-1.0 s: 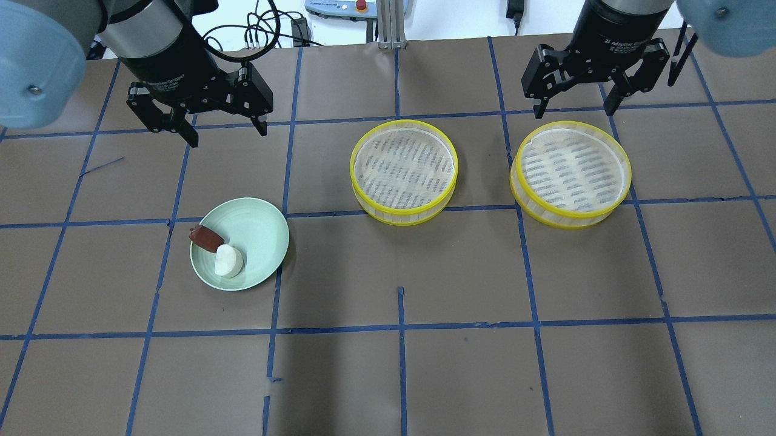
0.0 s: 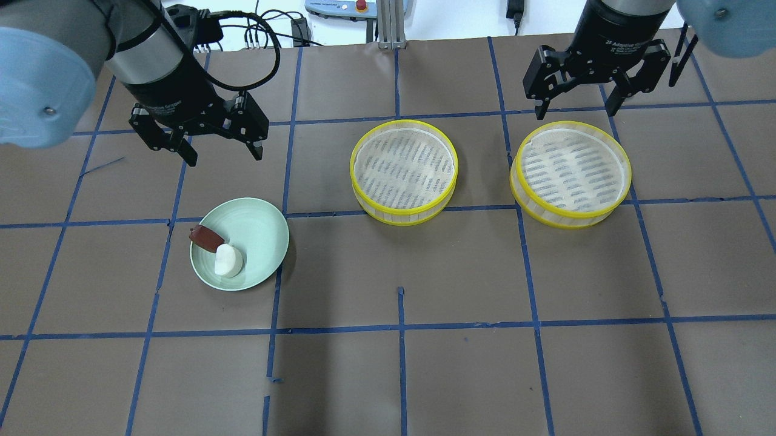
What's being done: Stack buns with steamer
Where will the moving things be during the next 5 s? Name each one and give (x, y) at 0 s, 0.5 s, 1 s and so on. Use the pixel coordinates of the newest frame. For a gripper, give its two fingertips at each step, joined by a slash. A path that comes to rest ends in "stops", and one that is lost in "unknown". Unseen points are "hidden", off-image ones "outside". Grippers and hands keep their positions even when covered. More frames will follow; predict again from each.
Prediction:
white bun: (228, 260) (228, 260) (228, 260) (230, 259) (240, 253) (279, 223) (341, 185) (376, 172) (389, 166) (396, 159) (398, 156)
yellow-rimmed steamer basket: (571, 173) (571, 173) (571, 173) (571, 173) (571, 173) (571, 173) (571, 173) (570, 171) (568, 156) (568, 134) (476, 120)
robot's left gripper: (197, 170)/(255, 164) (183, 197)/(233, 190) (190, 232)/(237, 227) (206, 255)/(248, 252) (231, 260)/(245, 258) (285, 211)/(290, 209) (366, 167)/(369, 164) (368, 168)/(386, 153) (354, 170)/(386, 143) (299, 172)/(337, 156) (202, 205)/(244, 204)
robot's right gripper: (543, 115)/(607, 112) (589, 112)/(651, 108) (610, 130)/(663, 126) (609, 150)/(657, 148) (609, 158)/(655, 157) (606, 158)/(651, 157) (605, 167)/(637, 166) (617, 167)/(624, 167) (625, 155)/(629, 155) (622, 123)/(626, 123) (532, 124)/(536, 124)

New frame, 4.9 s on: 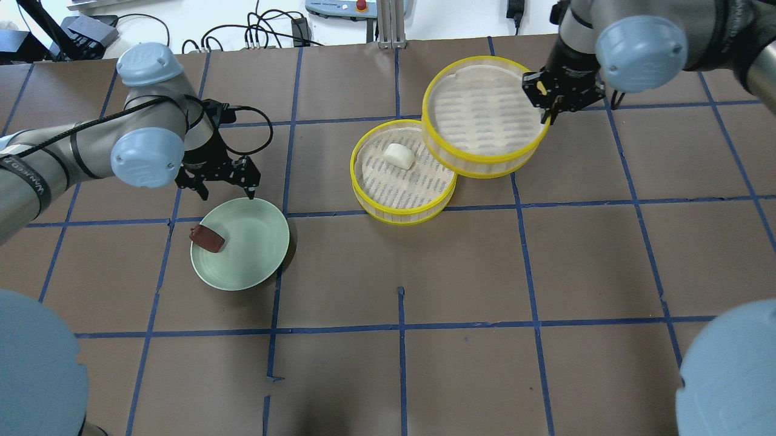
brown bun: (207, 239) (208, 239) (209, 239) (230, 221) (292, 172) (349, 137) (364, 136) (390, 147) stops
yellow-rimmed steamer basket: (486, 116) (422, 140) (409, 151) (403, 158) stops
robot's left gripper: (212, 198)/(254, 196) (188, 231)/(229, 232) (202, 235)/(218, 236) (222, 220)/(228, 219) (288, 170)/(292, 166) (341, 138)/(343, 133) (345, 138)/(354, 122) (333, 148)/(355, 105) (281, 153)/(317, 120) (189, 158)/(248, 142) (184, 161)/(249, 149)
robot's right gripper: (546, 121)/(550, 121) (479, 147)/(483, 148) (460, 162)/(464, 162) (458, 166)/(462, 167) (457, 163)/(461, 164) (456, 162)/(460, 163) (454, 165)/(465, 167) (472, 135)/(507, 140) (514, 115)/(564, 118) (541, 125)/(602, 119) (540, 129)/(607, 120)

